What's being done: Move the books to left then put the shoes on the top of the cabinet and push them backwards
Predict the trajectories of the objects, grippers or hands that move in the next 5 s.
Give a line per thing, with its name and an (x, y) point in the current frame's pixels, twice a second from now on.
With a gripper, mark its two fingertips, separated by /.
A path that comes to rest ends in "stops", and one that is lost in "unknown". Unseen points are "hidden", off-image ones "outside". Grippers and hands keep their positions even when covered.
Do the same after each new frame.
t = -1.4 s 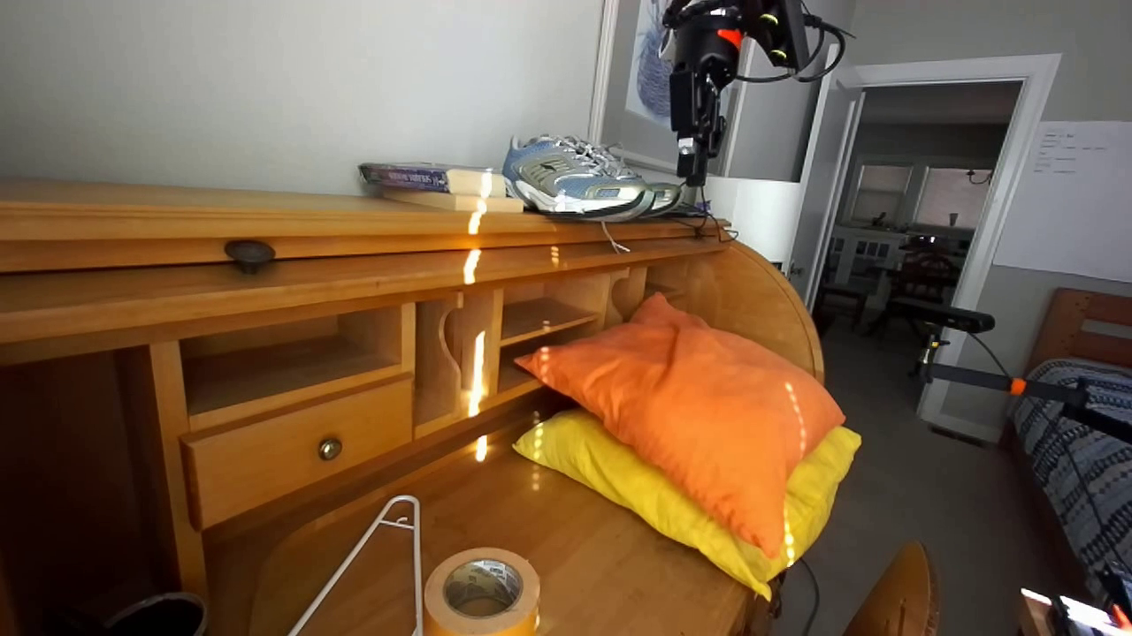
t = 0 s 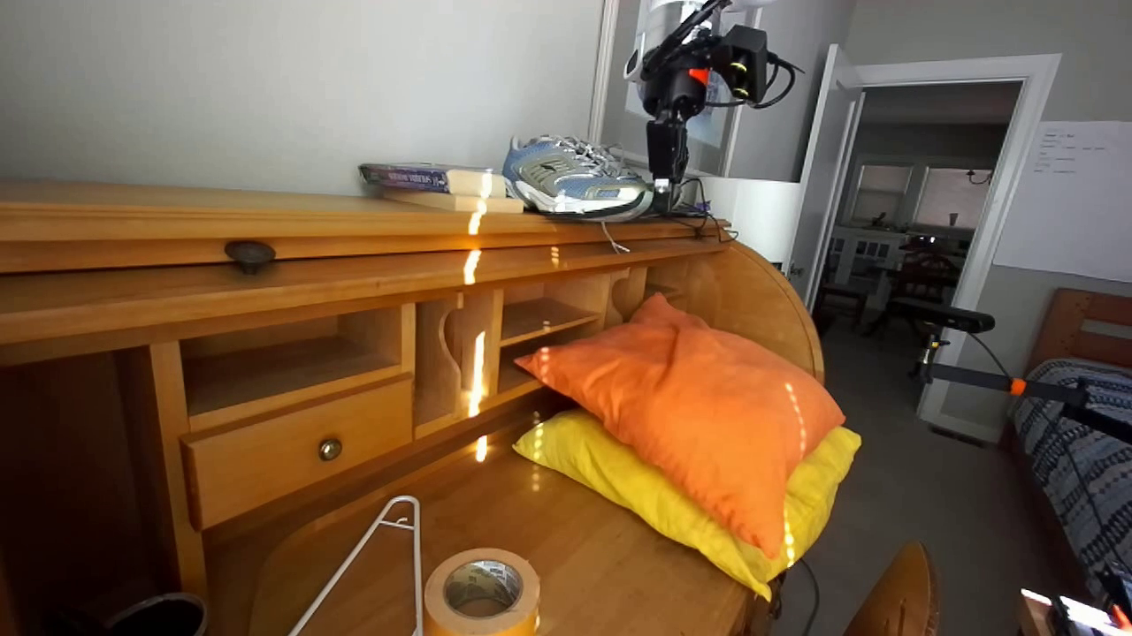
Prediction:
blue and silver sneaker: (573, 180) (569, 180) (548, 178) (532, 177) stops
blue and silver sneaker: (615, 184) (615, 184) (615, 184) (615, 184) (615, 184) (615, 184) (615, 184) (615, 184) (613, 183) (602, 182) (590, 182)
gripper: (663, 214)/(663, 214) (660, 215)/(660, 215) (623, 202)/(623, 202) (616, 202)/(615, 202) (640, 183)/(640, 183) (671, 181)/(671, 181) (693, 180)/(693, 180) (702, 187)/(701, 187) (690, 205)/(690, 205) (671, 205)/(671, 205) (656, 207)/(656, 207)

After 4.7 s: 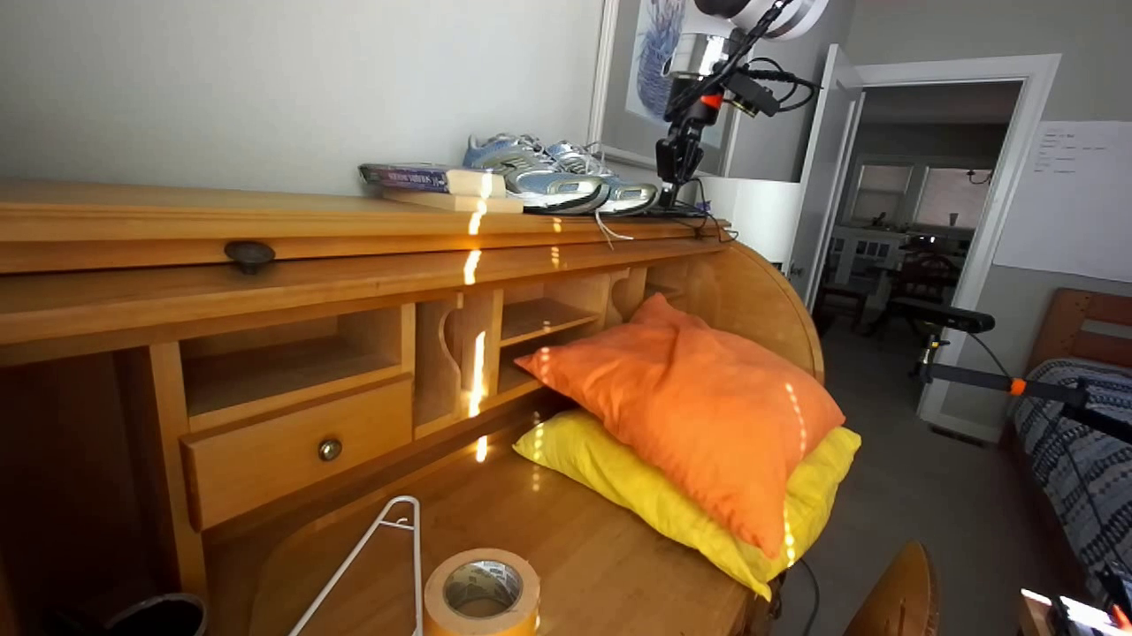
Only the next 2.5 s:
gripper: (665, 207)/(665, 207) (650, 206)/(650, 206) (654, 195)/(653, 195) (672, 177)/(672, 177) (709, 184)/(709, 184) (717, 184)/(711, 181)

